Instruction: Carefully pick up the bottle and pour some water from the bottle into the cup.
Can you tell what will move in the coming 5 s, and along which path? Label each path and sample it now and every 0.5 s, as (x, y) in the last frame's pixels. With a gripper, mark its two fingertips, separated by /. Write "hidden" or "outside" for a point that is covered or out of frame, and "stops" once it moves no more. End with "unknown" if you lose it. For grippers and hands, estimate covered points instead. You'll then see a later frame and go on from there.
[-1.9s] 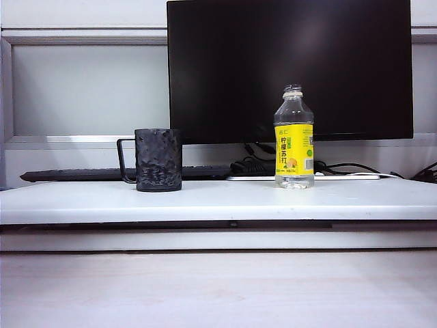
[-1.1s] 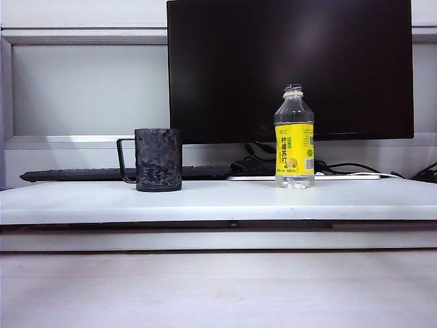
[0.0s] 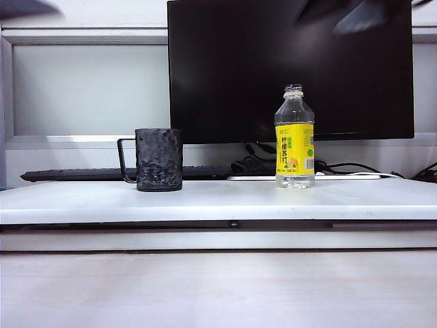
clear bottle with yellow label: (294, 139) (294, 139) (292, 139) (291, 139) (291, 139) (288, 139) (267, 112) (244, 86) (235, 90) (223, 97) (218, 113)
robot's left gripper: (51, 6)/outside (98, 89)/(137, 59) (95, 105)/(137, 80) (95, 109)/(136, 84) (95, 116)/(137, 90) (95, 116)/(136, 91) (95, 116)/(137, 90) (99, 106)/(139, 80) (105, 84)/(142, 55) (103, 85)/(142, 57) (102, 93)/(141, 65)
robot's right gripper: (300, 15)/(337, 27) (287, 91)/(325, 92) (278, 137)/(314, 135) (272, 148)/(308, 144) (268, 143)/(305, 143) (278, 143)/(296, 143) (259, 111)/(277, 112) (220, 81)/(237, 79) (228, 98)/(244, 89) (215, 98)/(229, 87) (206, 125)/(217, 112)

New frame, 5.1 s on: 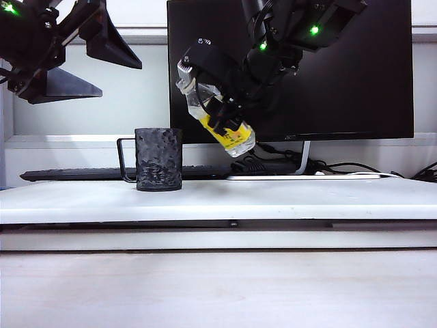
clear bottle with yellow label: (216, 118) (201, 116) (201, 122) (204, 118) (205, 112) (205, 108) (205, 106) (205, 105) (205, 105) (209, 100) (217, 93)
robot's left gripper: (102, 93)/(141, 66) (102, 97)/(141, 70) (101, 102)/(141, 75) (100, 109)/(140, 83) (100, 110)/(140, 83) (101, 111)/(141, 84) (101, 114)/(141, 86) stops
robot's right gripper: (209, 125)/(218, 111) (197, 124)/(203, 106) (197, 132)/(201, 113) (204, 127)/(206, 107) (204, 120)/(205, 100) (204, 116)/(204, 95) (205, 115)/(204, 94) (205, 115)/(203, 93) (205, 114)/(203, 92) (204, 114)/(205, 92) (205, 112)/(215, 94)

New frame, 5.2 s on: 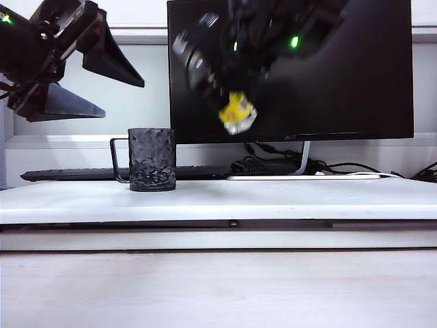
clear bottle with yellow label: (220, 90) (283, 43) (328, 50) (315, 133) (312, 135) stops
robot's left gripper: (105, 115)/(144, 85) (110, 83)/(144, 44) (104, 48)/(137, 5) (104, 48)/(137, 5) (102, 53)/(136, 13) (101, 58)/(136, 18) (101, 58)/(136, 18) (99, 51)/(133, 11) outside outside outside
robot's right gripper: (211, 102)/(226, 87) (255, 30)/(277, 22) (311, 46)/(335, 44) (307, 131)/(331, 131) (300, 140)/(324, 141) (291, 136)/(322, 138) (280, 131)/(324, 136) (289, 80)/(335, 84) outside outside (425, 68)/outside

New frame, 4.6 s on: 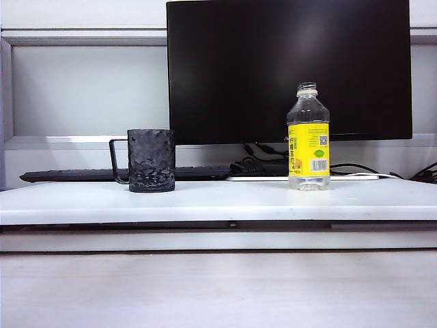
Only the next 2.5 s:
robot's right gripper: outside (432, 77)/outside outside outside outside outside

